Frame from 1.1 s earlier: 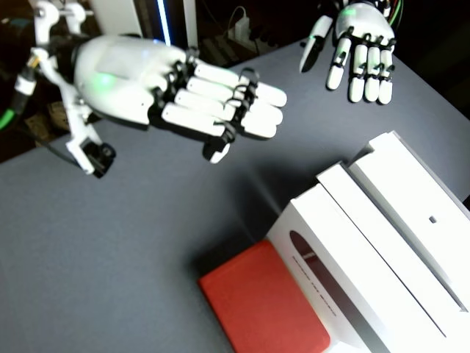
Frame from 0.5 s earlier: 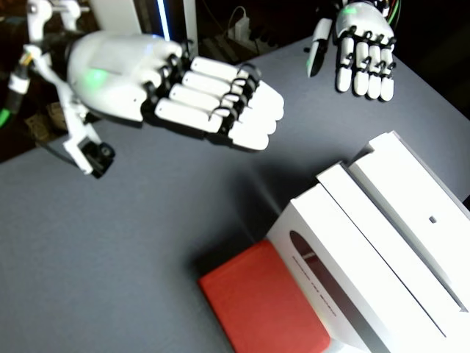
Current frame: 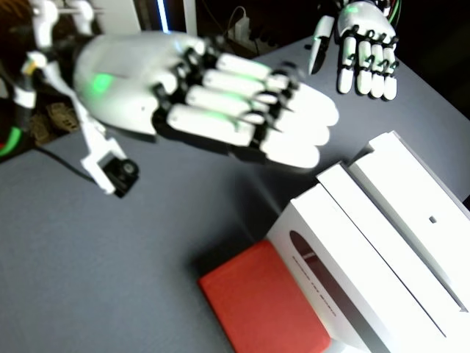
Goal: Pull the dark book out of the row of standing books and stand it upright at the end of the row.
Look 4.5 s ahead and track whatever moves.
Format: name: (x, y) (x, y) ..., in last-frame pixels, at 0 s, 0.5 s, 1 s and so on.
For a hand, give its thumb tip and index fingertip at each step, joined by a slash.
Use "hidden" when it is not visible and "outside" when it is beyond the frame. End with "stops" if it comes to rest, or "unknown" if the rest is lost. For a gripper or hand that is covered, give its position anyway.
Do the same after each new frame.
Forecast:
dark hardcover book: (361, 263) (361, 263) (359, 264) (355, 240) (327, 199) (298, 172) (287, 181) (283, 191) stops
left robot hand: (239, 92)/(337, 116) (275, 121)/(368, 155) (299, 122)/(376, 172) (279, 104)/(361, 142) (248, 72)/(319, 102) (220, 49)/(273, 92) (206, 47)/(252, 99) (204, 40)/(253, 89) (188, 38)/(253, 65) (165, 48)/(247, 54)
right robot hand: (311, 73)/(344, 93) (311, 73)/(342, 90) (312, 73)/(346, 91) (318, 71)/(355, 88) (319, 71)/(358, 88) (321, 71)/(362, 86) (321, 71)/(363, 86) (321, 71)/(363, 87) (323, 71)/(366, 83) (323, 70)/(370, 77)

